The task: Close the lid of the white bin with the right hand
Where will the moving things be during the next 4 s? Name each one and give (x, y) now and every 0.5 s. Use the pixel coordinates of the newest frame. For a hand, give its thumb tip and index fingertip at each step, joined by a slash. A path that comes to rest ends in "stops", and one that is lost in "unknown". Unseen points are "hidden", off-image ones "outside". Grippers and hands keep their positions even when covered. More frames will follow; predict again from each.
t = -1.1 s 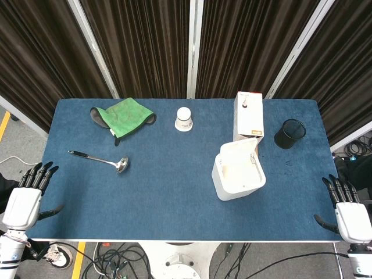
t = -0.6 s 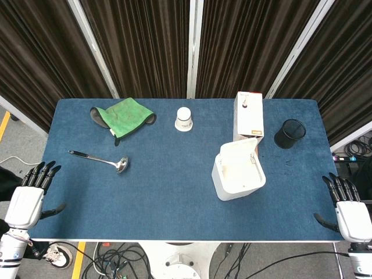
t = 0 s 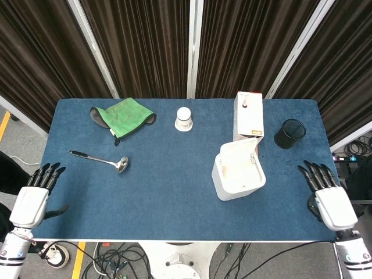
white bin lid: (238, 151) (238, 151) (238, 152) (239, 155) (240, 161) (240, 168) stops
right robot hand: (309, 206)/(298, 166) (269, 176)/(251, 139) (249, 166)/(229, 133) (246, 174)/(226, 142) (253, 189)/(232, 156) (259, 204)/(237, 172) (264, 207)/(244, 174) (292, 210)/(279, 171) (321, 212)/(325, 177)

